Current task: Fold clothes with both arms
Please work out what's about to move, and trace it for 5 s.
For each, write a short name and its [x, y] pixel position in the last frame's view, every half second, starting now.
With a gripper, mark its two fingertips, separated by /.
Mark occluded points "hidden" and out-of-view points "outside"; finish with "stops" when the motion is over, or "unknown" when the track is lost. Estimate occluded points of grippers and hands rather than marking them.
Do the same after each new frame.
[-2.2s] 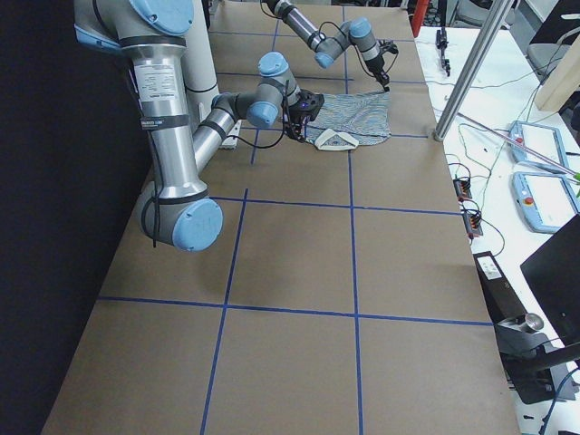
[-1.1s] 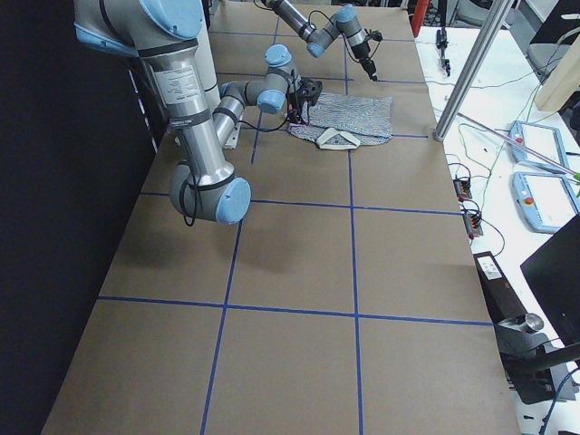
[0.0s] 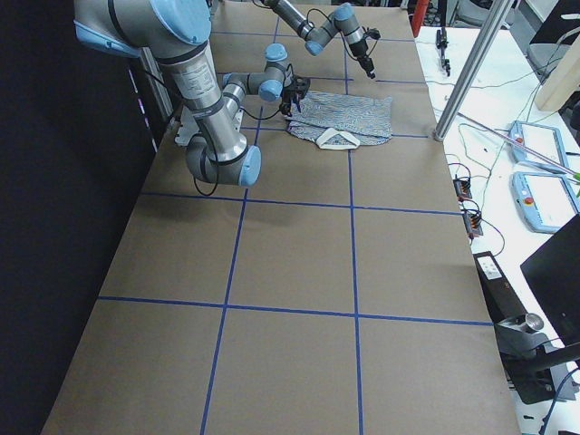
robot's right gripper: [296, 103]/[290, 115] [293, 108]/[288, 119] [289, 112]/[286, 119] [288, 113]/[285, 120] [287, 116]/[286, 116] [290, 114]/[290, 114] [292, 113]/[289, 119] [291, 113]/[287, 121] [288, 116]/[286, 121] [287, 118]/[287, 118] [296, 111]/[296, 111]

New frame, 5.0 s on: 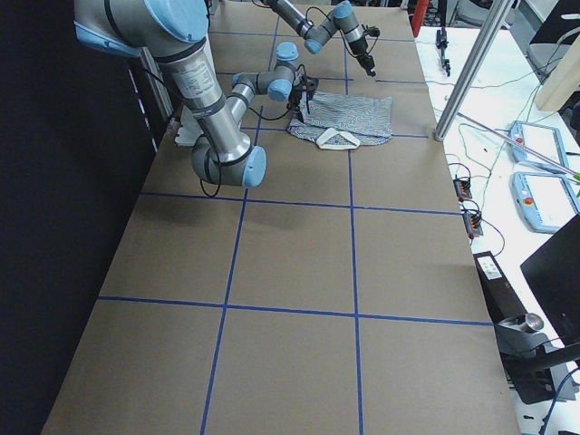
robot's right gripper: [297, 110]/[297, 111] [301, 115]/[301, 115] [291, 131]/[291, 132] [300, 122]/[297, 131] [302, 120]/[298, 129] [295, 124]/[289, 132] [300, 121]/[293, 130] [302, 119]/[295, 128] [303, 118]/[293, 128] [300, 123]/[289, 131] [299, 124]/[288, 131]

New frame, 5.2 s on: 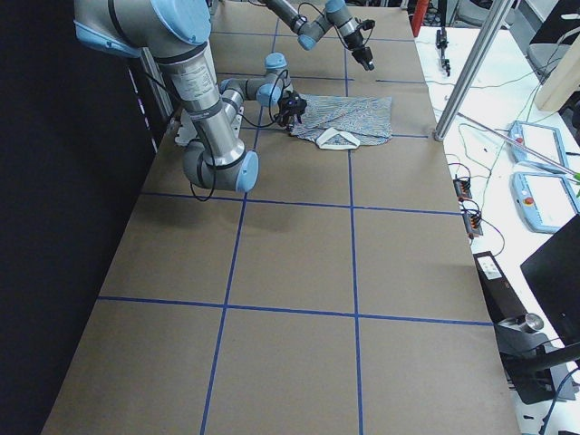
striped shirt with white collar: [343, 120] [343, 120] [343, 120] [343, 120] [340, 121] [334, 123] [332, 123] [331, 123] [331, 123] [335, 123] [342, 121]
robot's left gripper: [367, 71]/[371, 70] [365, 70]/[369, 69] [364, 69]/[368, 69] [363, 70]/[368, 69] [355, 75]/[359, 74] [321, 81]/[326, 80] [289, 94]/[295, 94] [274, 103]/[280, 105] [274, 105]/[279, 107] [289, 100]/[289, 100] [324, 82]/[324, 82]
robot's right gripper: [299, 123]/[288, 130] [299, 125]/[289, 131] [297, 128]/[292, 131] [295, 128]/[294, 129] [289, 129]/[289, 130] [286, 129]/[285, 130] [282, 130]/[282, 130] [282, 129]/[282, 129] [282, 130]/[282, 130] [286, 126]/[286, 127] [316, 116]/[316, 117]

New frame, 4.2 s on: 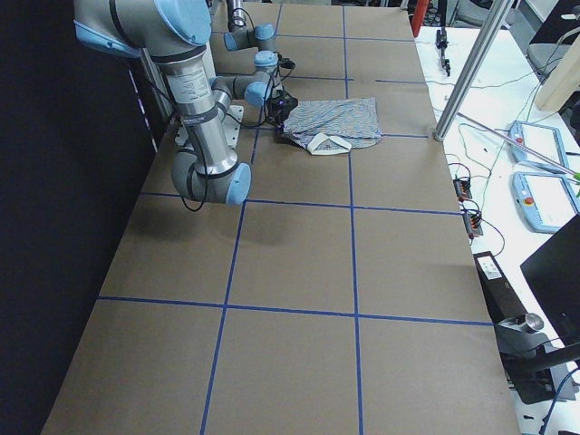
striped shirt with white collar: [331, 123] [337, 122] [344, 121] [349, 121] [353, 121] [357, 121] stops
robot's left gripper: [276, 106]/[279, 106] [300, 95]/[300, 95] [332, 79]/[332, 79] [341, 80]/[341, 80] [359, 83]/[360, 83] [380, 85]/[381, 85] [379, 78]/[387, 83] [370, 82]/[377, 86] [364, 62]/[364, 68] [369, 14]/[363, 22] outside
robot's right gripper: [282, 130]/[282, 130] [293, 124]/[293, 124] [325, 113]/[325, 113] [345, 112]/[345, 113] [361, 120]/[361, 120] [381, 127]/[379, 130] [392, 116]/[382, 130] [388, 118]/[379, 134] [381, 134]/[375, 153] [390, 184]/[391, 207] [375, 239]/[384, 268]

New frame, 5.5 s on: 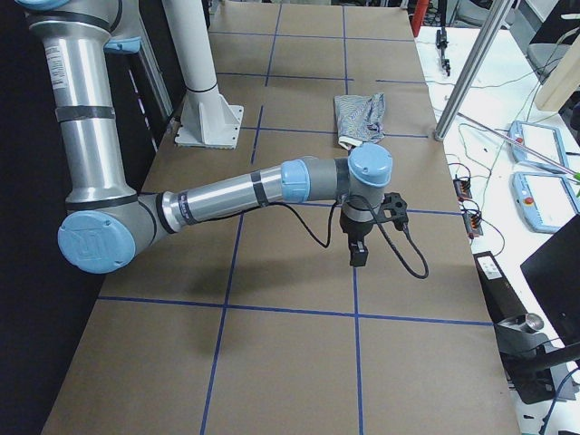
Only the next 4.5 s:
robot's right gripper: [347, 233]/[354, 263] [332, 241]/[337, 270] [333, 247]/[340, 276] [332, 247]/[339, 276] [331, 246]/[338, 275] [328, 249]/[335, 278] [327, 249]/[334, 279] [323, 252]/[329, 282] [318, 256]/[323, 286] [321, 257]/[325, 287]

